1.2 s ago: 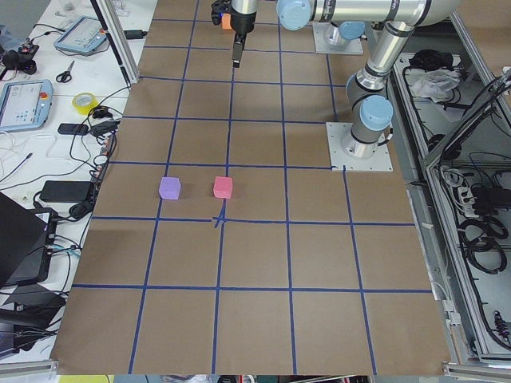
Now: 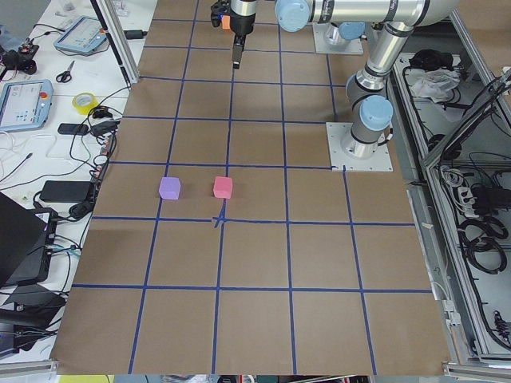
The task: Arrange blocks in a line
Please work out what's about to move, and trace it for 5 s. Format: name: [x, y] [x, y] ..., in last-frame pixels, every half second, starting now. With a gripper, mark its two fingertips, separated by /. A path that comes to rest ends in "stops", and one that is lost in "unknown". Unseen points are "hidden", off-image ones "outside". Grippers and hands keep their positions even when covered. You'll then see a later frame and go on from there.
robot's right gripper: outside outside outside outside outside outside outside [229, 7]/outside [223, 20]/[222, 10] [225, 23]/[223, 13] [227, 25]/[226, 18]

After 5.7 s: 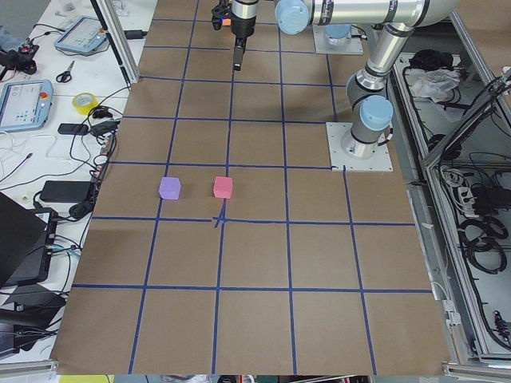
orange block: [228, 19] [223, 34] [219, 48] [217, 61] [218, 72] [218, 83] stops
robot's left gripper: [237, 71]/[240, 55] [237, 71]/[240, 55] [237, 71]/[240, 55] [238, 71]/[241, 55] [238, 71]/[241, 55] [238, 71]/[241, 55] [233, 72]/[236, 56] [231, 70]/[234, 54] [224, 78]/[226, 62] [207, 81]/[209, 64] [204, 79]/[205, 63]
robot's right gripper: [224, 19]/[224, 14] [220, 27]/[221, 21] [217, 50]/[219, 44] [215, 70]/[216, 63] [216, 81]/[216, 74] [217, 87]/[218, 80] [215, 83]/[217, 71] [220, 52]/[222, 41] [232, 11]/[231, 1] [237, 1]/outside outside

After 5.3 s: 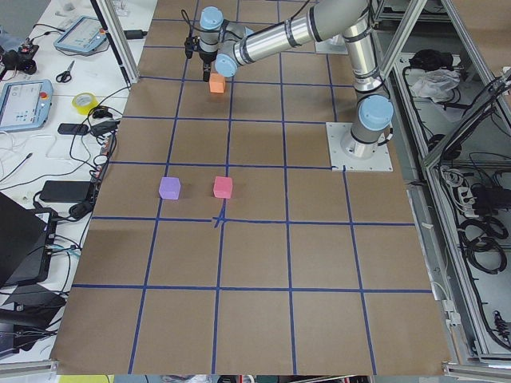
orange block: [217, 83] [215, 84] [213, 84] [209, 92] [199, 126] [189, 159] [192, 169] [195, 179] [195, 183] stops
robot's left gripper: [206, 81]/[207, 65] [213, 86]/[213, 71] [215, 84]/[215, 76] [202, 93]/[202, 84] [190, 127]/[191, 119] [186, 159]/[187, 150] [188, 177]/[190, 168] [191, 183]/[192, 173] [193, 186]/[194, 176] [190, 192]/[193, 177] [199, 167]/[203, 147]

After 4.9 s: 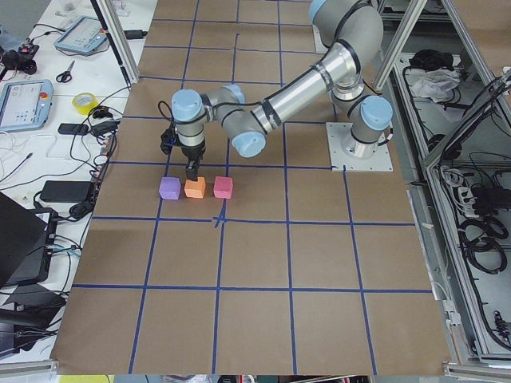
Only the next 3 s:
robot's left gripper: [194, 182]/[199, 162] [213, 106]/[214, 89] [230, 54]/[231, 38] [240, 50]/[239, 35] [240, 54]/[239, 38] [243, 57]/[242, 41] [244, 59]/[242, 42]

